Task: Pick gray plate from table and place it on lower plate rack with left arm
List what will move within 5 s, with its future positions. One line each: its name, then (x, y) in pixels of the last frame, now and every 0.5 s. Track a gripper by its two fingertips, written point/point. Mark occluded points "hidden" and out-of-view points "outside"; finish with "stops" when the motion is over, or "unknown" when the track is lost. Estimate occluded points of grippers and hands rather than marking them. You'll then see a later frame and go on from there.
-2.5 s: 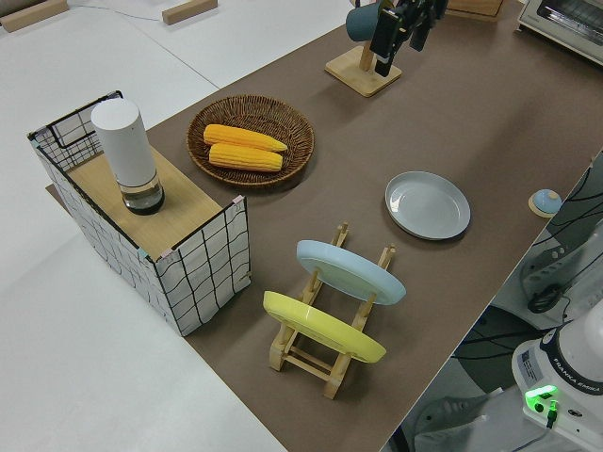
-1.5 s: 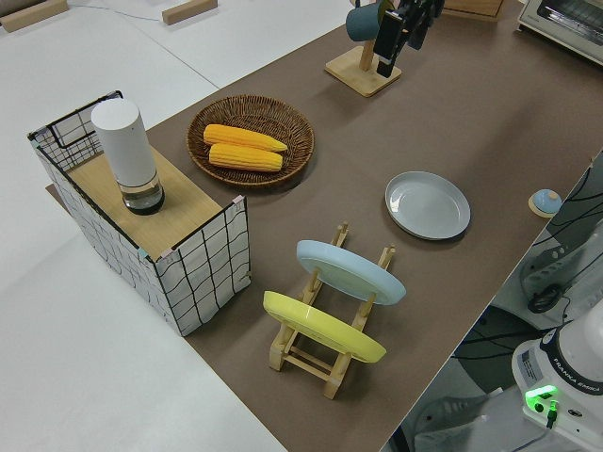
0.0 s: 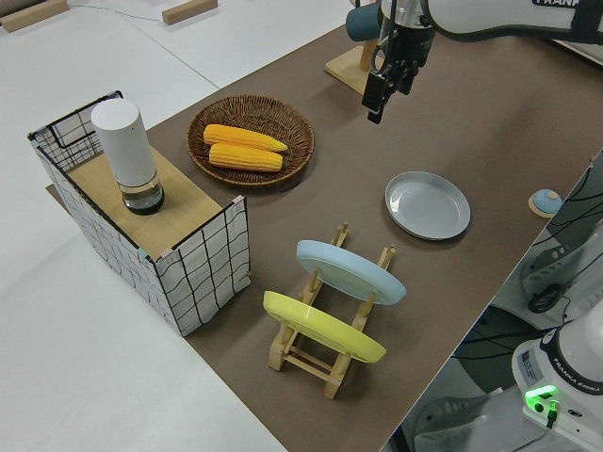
gray plate: (428, 205) (428, 205) (428, 205) (428, 205) (428, 205) (428, 205) (428, 205) (428, 205) (428, 205) (424, 200) (421, 195)
black robot gripper: (374, 121)/(403, 92) (370, 145)/(398, 117) (376, 170)/(403, 141) (381, 189)/(408, 159) (386, 207)/(413, 177) (389, 214)/(415, 185) (390, 219)/(416, 191) (389, 222)/(415, 195) (388, 226)/(414, 200) (392, 227)/(411, 204) (395, 228)/(408, 208)

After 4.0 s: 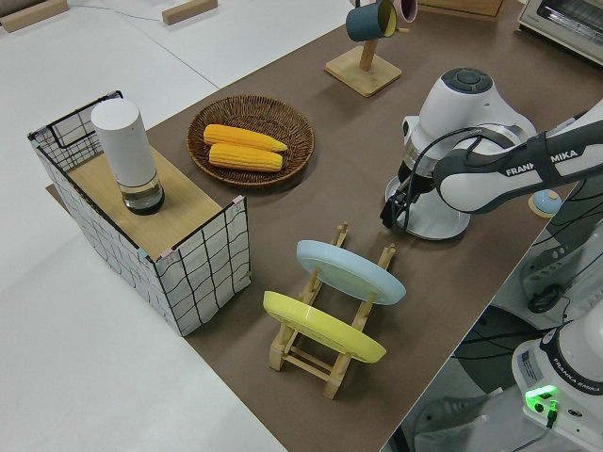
gray plate: (428, 205) (424, 200) (421, 195) (420, 193) (421, 191) (421, 187) (421, 183) (423, 174) (427, 159) (431, 142) (436, 125)
black robot gripper: (388, 226)/(414, 200) (392, 227)/(411, 204) (395, 228)/(408, 208) (397, 227)/(405, 213) (397, 221)/(403, 212) (399, 209)/(404, 200) (401, 197)/(405, 189) (403, 185)/(408, 176) (407, 168)/(412, 160) (411, 147)/(416, 138) (415, 125)/(421, 117)

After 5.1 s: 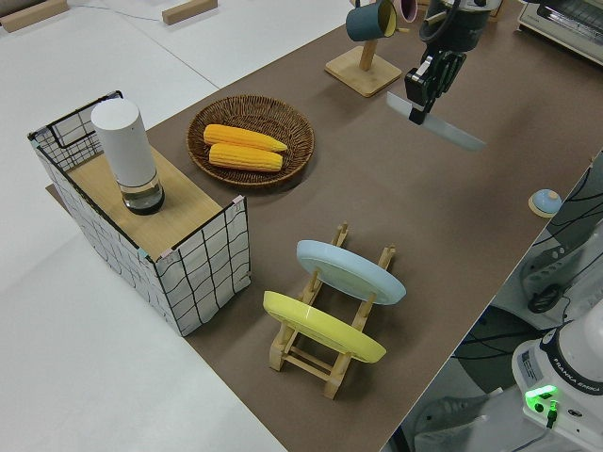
gray plate: (436, 122) (415, 144) (393, 165) (386, 181) (384, 197) (381, 204) (379, 210) (377, 214) (377, 218) (374, 220) (372, 222)
black robot gripper: (416, 122)/(421, 114) (400, 136)/(405, 129) (384, 150)/(389, 143) (386, 161)/(390, 155) (388, 178)/(392, 173) (388, 187)/(392, 181) (387, 194)/(391, 188) (388, 200)/(391, 195) (388, 205)/(392, 200) stops

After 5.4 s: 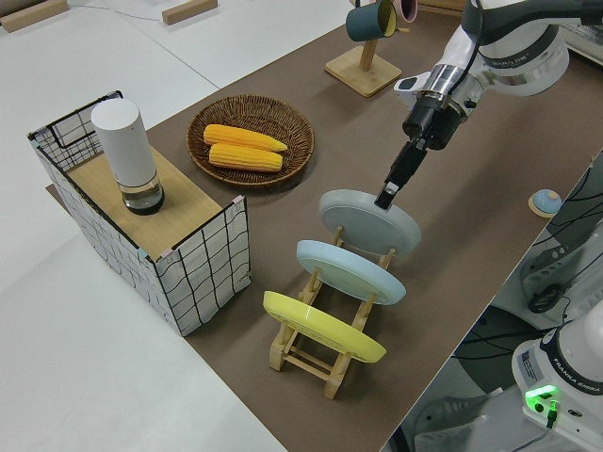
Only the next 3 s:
black robot gripper: (382, 206)/(385, 202) (380, 210)/(385, 203) (383, 176)/(391, 166) (387, 139)/(396, 126) (396, 108)/(411, 91) (406, 79)/(428, 58) (415, 54)/(442, 29)

